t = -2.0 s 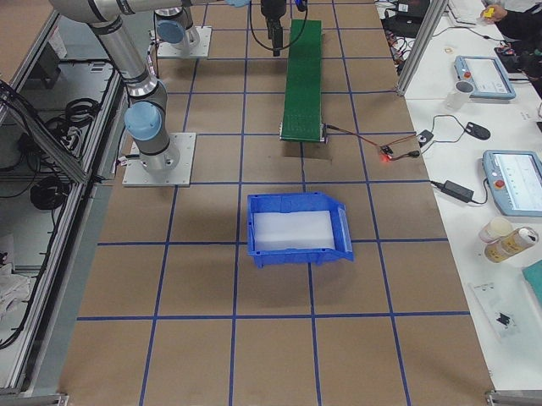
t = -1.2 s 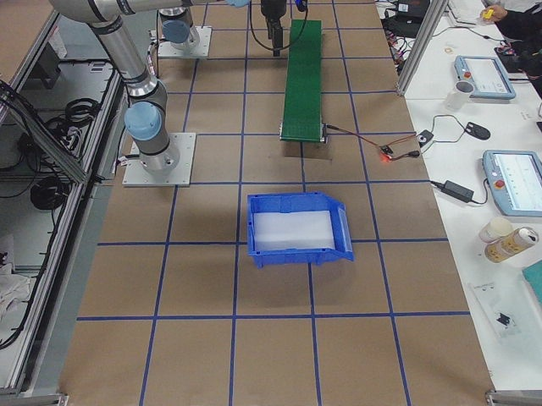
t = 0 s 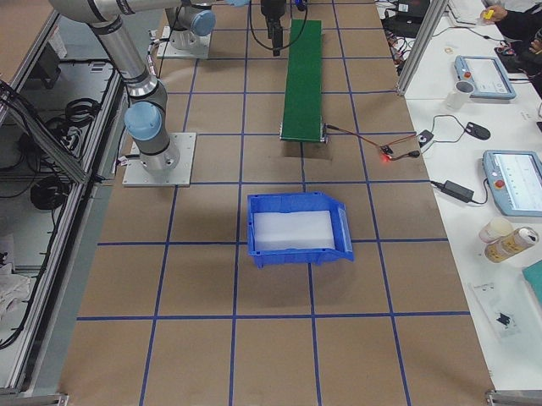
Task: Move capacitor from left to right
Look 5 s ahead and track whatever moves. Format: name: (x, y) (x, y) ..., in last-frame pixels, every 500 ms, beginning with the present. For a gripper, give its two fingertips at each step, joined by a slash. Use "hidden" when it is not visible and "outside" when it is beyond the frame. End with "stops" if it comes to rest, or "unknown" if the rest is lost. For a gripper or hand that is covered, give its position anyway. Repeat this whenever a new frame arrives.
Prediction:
robot's left gripper: outside outside outside/(276, 1) outside/(271, 4) outside/(266, 4) (264, 2)/(264, 5) outside outside (297, 10)/(298, 13) (309, 16)/(309, 19) (312, 20)/(312, 23)

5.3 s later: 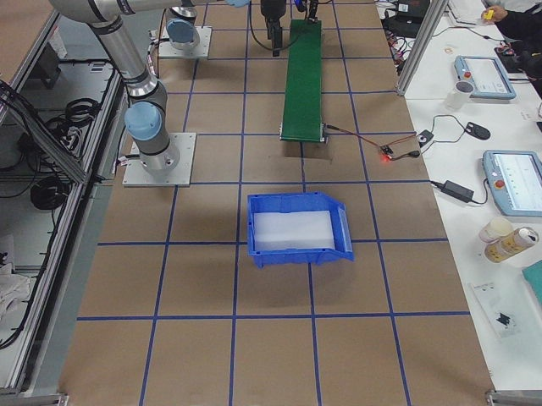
robot's left gripper: (309, 24)/(309, 27) (305, 30)/(305, 33) (309, 24)/(309, 31) (295, 5)/(296, 14) outside outside stops
robot's right gripper: (272, 41)/(276, 57) (273, 44)/(277, 60) (276, 48)/(280, 64) (288, 66)/(293, 82) (296, 87)/(300, 103) (302, 91)/(306, 107) (304, 91)/(307, 107) (306, 90)/(309, 107) (309, 95)/(311, 114) (312, 100)/(315, 118) (312, 99)/(315, 118)

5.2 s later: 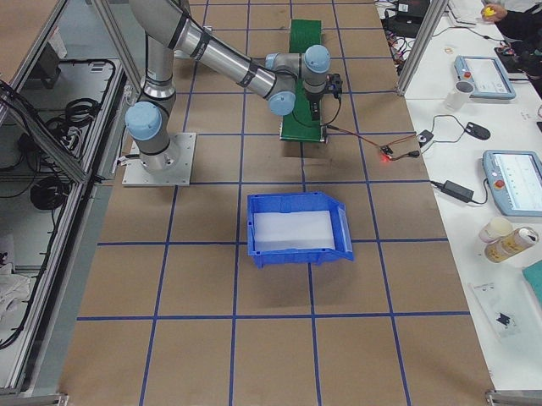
small dark capacitor: hidden hidden hidden (308, 107) (312, 110) (313, 134) (310, 173) (308, 213) (306, 225) stops
robot's right gripper: (311, 99)/(314, 118) (313, 97)/(313, 116) (313, 93)/(313, 112) (311, 100)/(310, 118) (309, 113)/(309, 120) (322, 118)/(325, 125) (322, 160)/(328, 167) (307, 211)/(313, 219) (304, 223)/(310, 232) (309, 200)/(325, 220) (304, 128)/(318, 146)

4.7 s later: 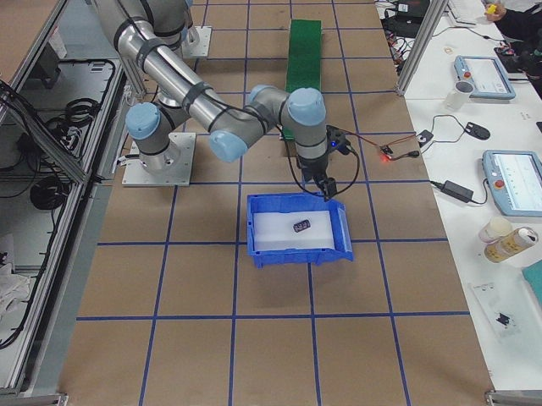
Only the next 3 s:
robot's right gripper: (309, 179)/(326, 197) (302, 99)/(313, 117) (290, 46)/(295, 62) (286, 38)/(289, 54) (287, 38)/(289, 54) (288, 36)/(290, 51) (291, 30)/(294, 46)

